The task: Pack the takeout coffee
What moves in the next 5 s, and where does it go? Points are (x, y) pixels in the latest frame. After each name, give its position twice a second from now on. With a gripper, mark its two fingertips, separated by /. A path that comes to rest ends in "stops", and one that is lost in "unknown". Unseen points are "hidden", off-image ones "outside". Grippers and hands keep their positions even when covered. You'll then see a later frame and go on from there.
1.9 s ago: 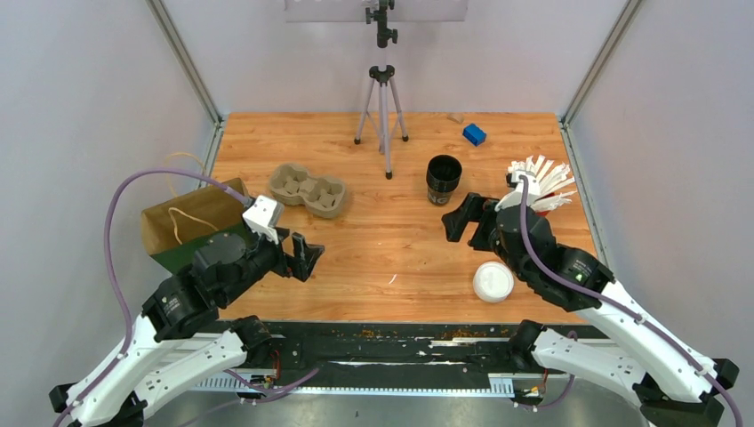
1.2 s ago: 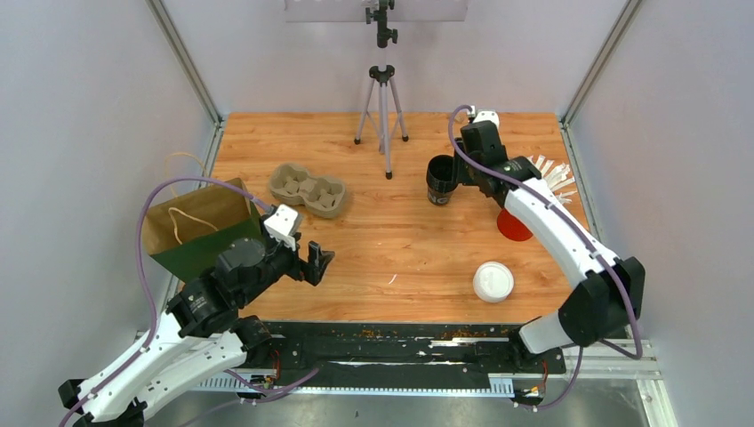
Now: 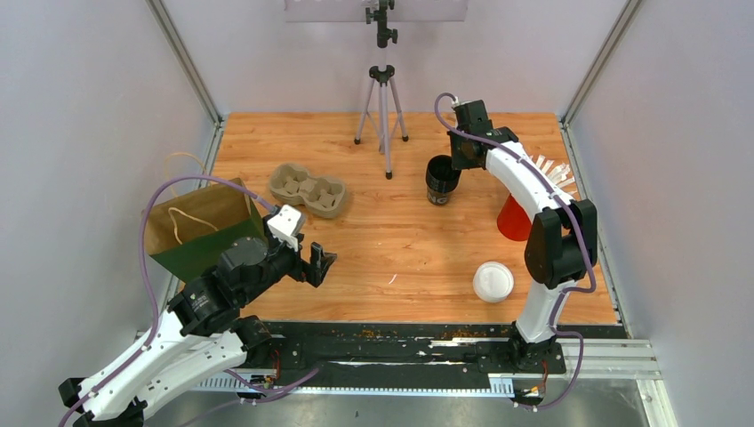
dark translucent cup: (443, 176) (445, 168) (446, 160) (439, 169) (412, 233) (392, 257) (390, 256) (394, 255) stops
robot's right gripper: (458, 165)/(462, 165) (461, 160)/(462, 160) (464, 154)/(465, 153) (461, 151)/(462, 151) (423, 223)/(424, 223) (401, 245)/(402, 244) (407, 250)/(413, 249) (451, 251)/(459, 252) (473, 269)/(480, 271) stops

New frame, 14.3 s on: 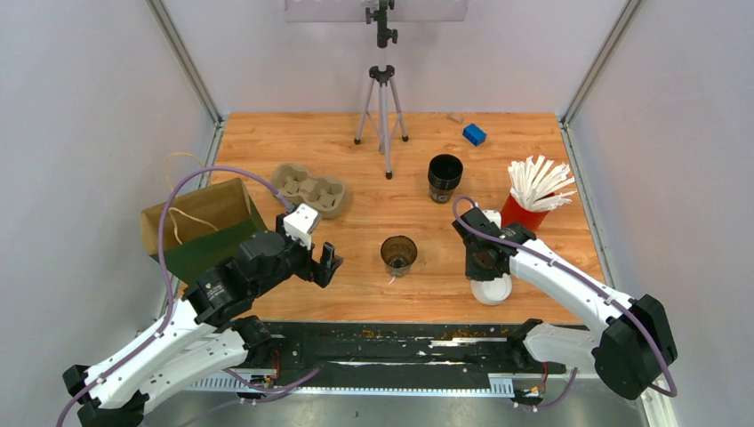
white cup lid: (491, 284) (491, 284) (491, 284) (491, 284) (491, 284) (492, 284) (492, 283) (495, 280) (500, 274) (491, 267) (441, 249)
robot's left gripper: (313, 239)/(341, 258) (313, 239)/(341, 258) (313, 239)/(342, 258) (313, 239)/(342, 258) (313, 239)/(342, 258) (313, 239)/(342, 258) (313, 240)/(342, 258) (313, 239)/(342, 258) (312, 239)/(341, 258) (312, 238)/(340, 257) (342, 224)/(362, 259)
robot's right gripper: (475, 277)/(477, 277) (476, 275)/(477, 275) (473, 275)/(477, 276) (473, 279)/(477, 279) (473, 280)/(477, 280) (474, 280)/(476, 280) (478, 274)/(479, 274) (482, 266)/(483, 266) (489, 266)/(490, 266) (482, 256)/(483, 256) (435, 238)/(436, 238)

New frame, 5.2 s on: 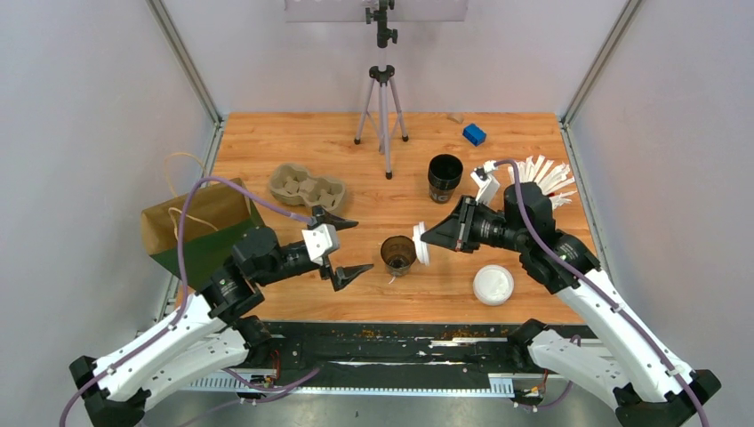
white cup lid: (421, 243) (412, 239) (411, 241) (412, 241) (413, 242) (413, 242) (400, 227) (393, 243) (396, 249) stops
robot's left gripper: (359, 224)/(373, 262) (388, 213)/(398, 254) (399, 215)/(410, 256) (404, 217)/(416, 257) (406, 223)/(416, 260) (409, 226)/(418, 259) (387, 214)/(401, 244) (380, 229)/(397, 252) (386, 234)/(403, 256) stops
robot's right gripper: (422, 236)/(423, 236) (414, 230)/(415, 230) (413, 231)/(413, 231) (413, 231)/(413, 231) (413, 231)/(413, 231) (414, 231)/(414, 231) (422, 234)/(438, 236) (432, 241)/(459, 243) (451, 242)/(481, 244) (460, 244)/(491, 245) (462, 243)/(494, 245)

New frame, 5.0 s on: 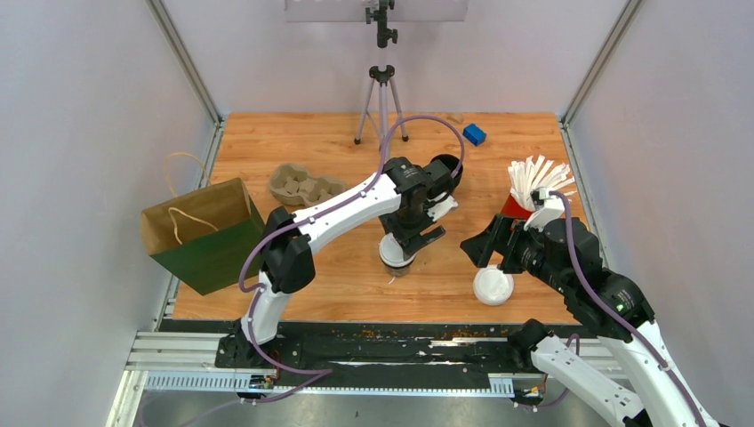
white cup lid: (397, 250) (393, 250) (378, 252) (352, 256) (346, 257) (346, 257) (347, 257) (340, 261) stops
robot's left gripper: (390, 235)/(406, 258) (389, 235)/(406, 260) (391, 226)/(411, 251) (337, 191)/(367, 207) (336, 247)/(349, 257) (344, 267)/(355, 276) (349, 268)/(355, 274) (351, 270)/(351, 270) (350, 255)/(353, 258) (342, 265)/(350, 272) (345, 270)/(351, 274)
robot's right gripper: (462, 243)/(494, 245) (462, 243)/(494, 245) (459, 245)/(490, 246) (431, 259)/(454, 258) (434, 252)/(457, 250) (441, 248)/(464, 246) (441, 248)/(464, 246) (443, 248)/(465, 246) (431, 249)/(453, 238) (436, 238)/(459, 227) (439, 236)/(463, 225)

